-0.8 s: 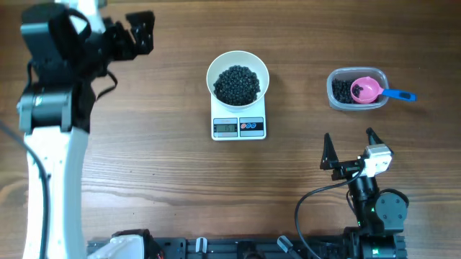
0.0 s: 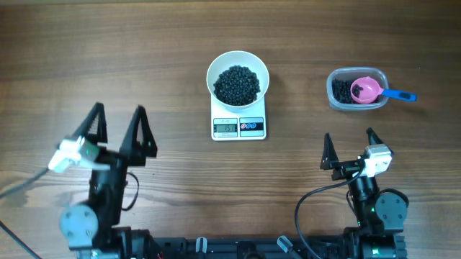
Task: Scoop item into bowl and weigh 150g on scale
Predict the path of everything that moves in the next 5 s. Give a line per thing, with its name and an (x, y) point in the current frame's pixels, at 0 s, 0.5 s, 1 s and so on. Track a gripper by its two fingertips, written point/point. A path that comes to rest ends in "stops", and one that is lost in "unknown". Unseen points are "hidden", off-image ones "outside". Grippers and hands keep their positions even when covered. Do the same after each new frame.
robot's left gripper: (102, 107)/(143, 109) (96, 131)/(137, 135) (98, 129)/(137, 132) (109, 128)/(145, 130) (122, 142)/(152, 134) (118, 142)/(151, 134) stops

